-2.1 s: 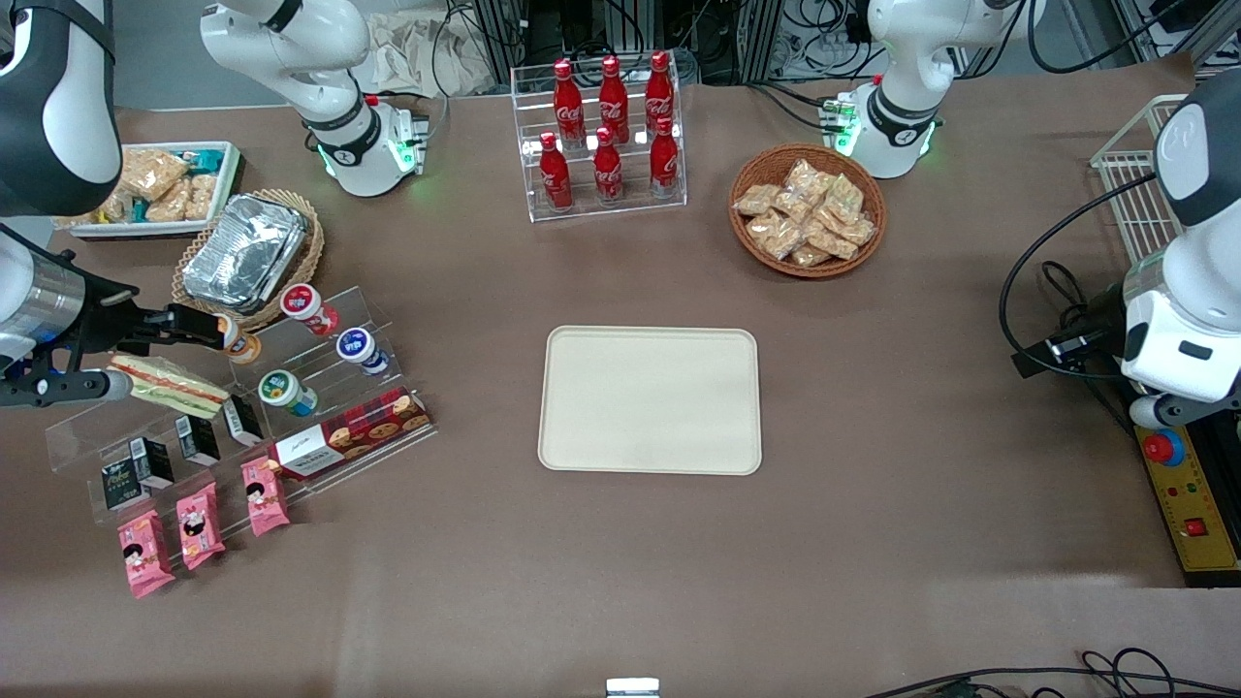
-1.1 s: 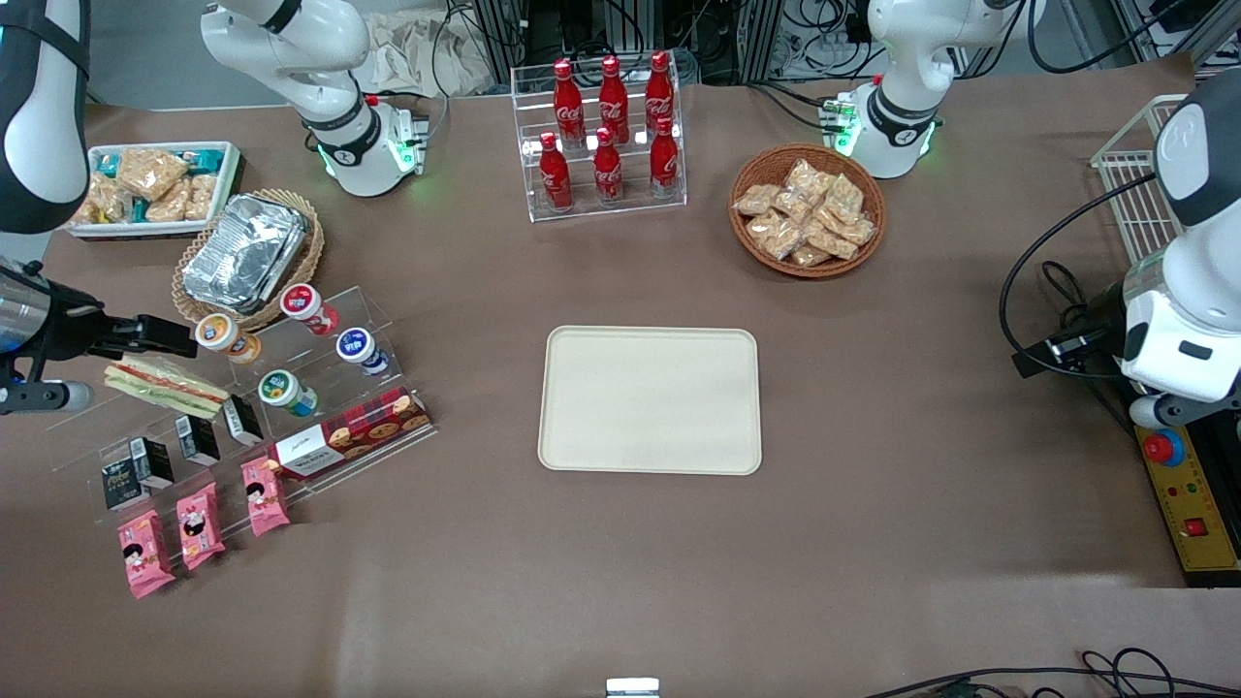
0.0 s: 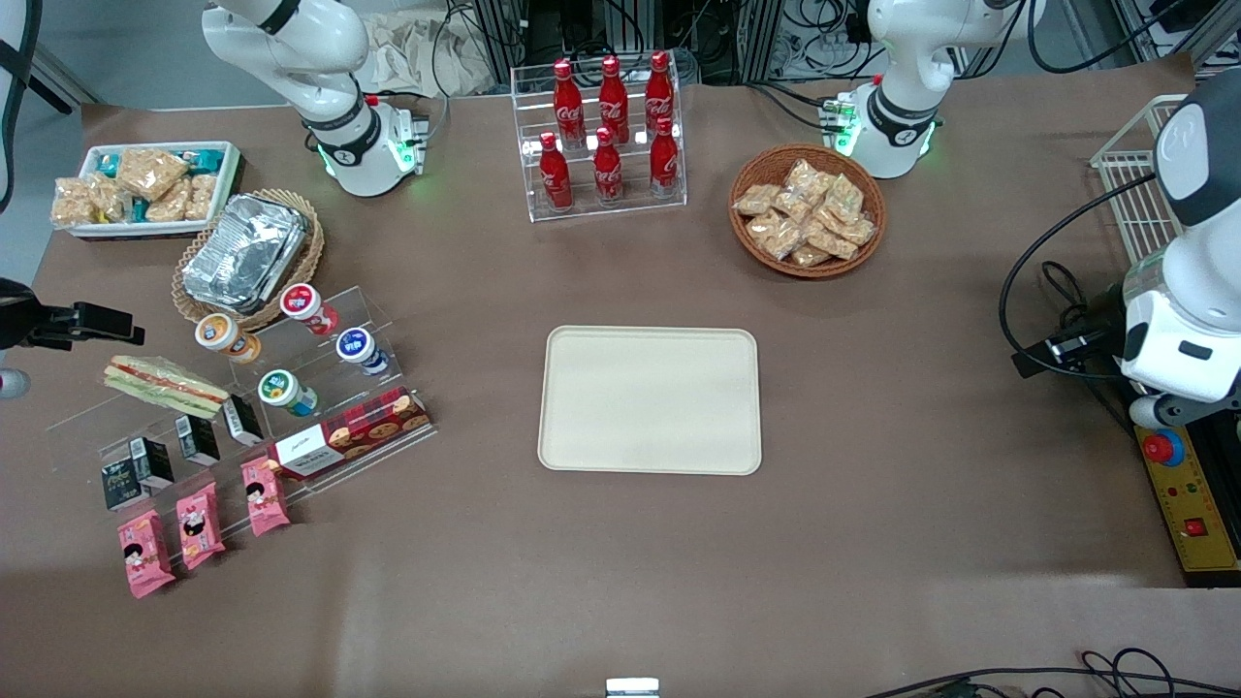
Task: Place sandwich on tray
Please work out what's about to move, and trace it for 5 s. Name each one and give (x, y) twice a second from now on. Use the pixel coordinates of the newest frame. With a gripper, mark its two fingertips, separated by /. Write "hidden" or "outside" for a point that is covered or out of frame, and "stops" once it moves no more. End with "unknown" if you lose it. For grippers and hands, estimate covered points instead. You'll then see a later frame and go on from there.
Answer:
gripper: (76, 342)/(142, 337) (70, 336)/(135, 338) (58, 322)/(113, 347) (52, 312)/(77, 367) (76, 330)/(73, 394) (83, 334)/(75, 396) (113, 346)/(105, 405) (126, 356)/(114, 413) (133, 351)/(117, 407) (144, 352)/(129, 407) (156, 351)/(143, 400)

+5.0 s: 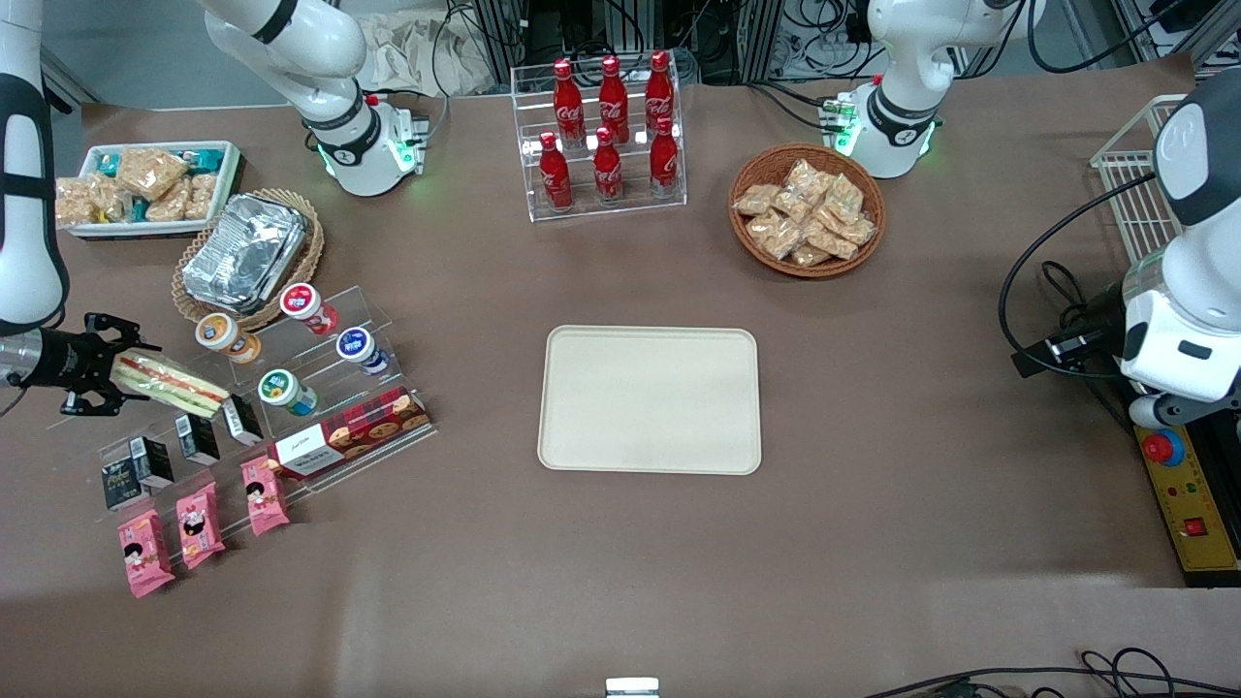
wrapped triangular sandwich: (167, 384) (167, 380) (137, 388) (117, 392) (109, 393) (199, 394) (330, 393) (452, 392) (542, 398) (582, 416) (604, 426)
gripper: (156, 351)/(144, 399) (154, 362)/(149, 389) (115, 377)/(110, 401) (88, 384)/(83, 408) (58, 385)/(64, 406) (163, 398)/(183, 407) (309, 393)/(335, 387) (435, 391)/(459, 375) (521, 388)/(540, 369) (560, 410)/(575, 392) (585, 424)/(598, 406)

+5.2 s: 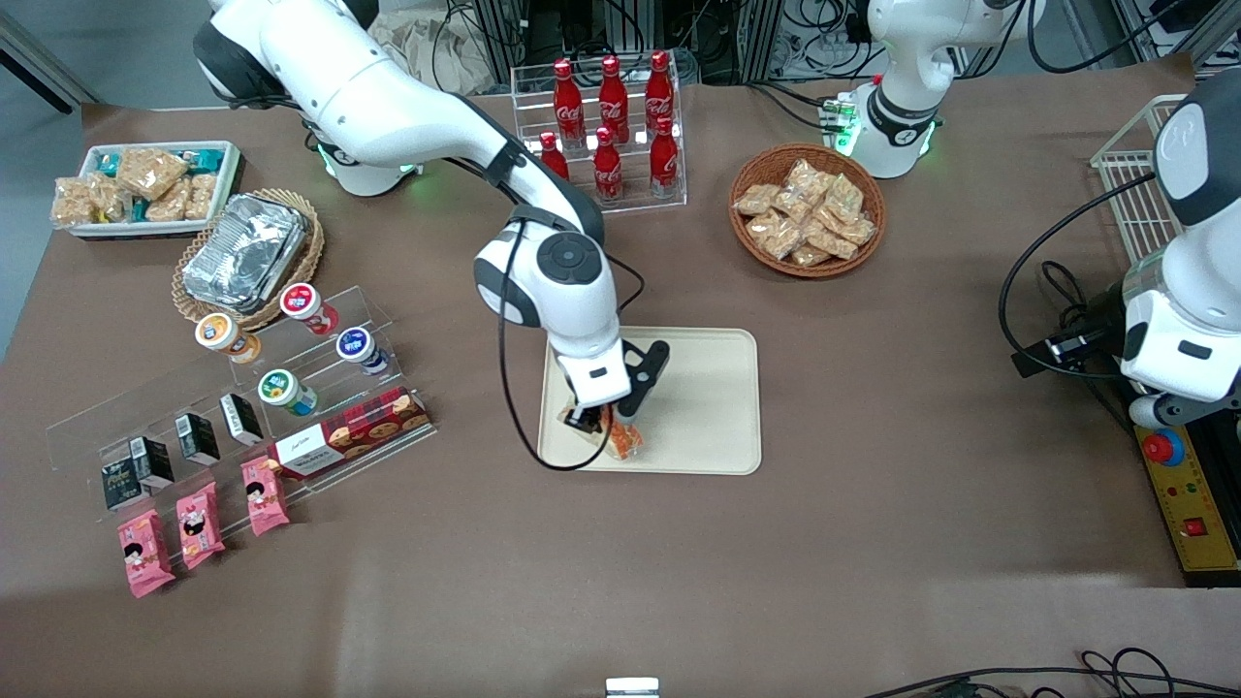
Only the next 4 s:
wrapped triangular sandwich: (615, 430) (640, 427) (632, 428) stops
gripper: (597, 429)/(608, 411) (626, 427)/(633, 409) (622, 432)/(633, 404) (612, 435)/(640, 391) (546, 437)/(595, 402) (459, 431)/(523, 416) (389, 439)/(456, 424) (300, 400)/(369, 391) (171, 345)/(242, 348)

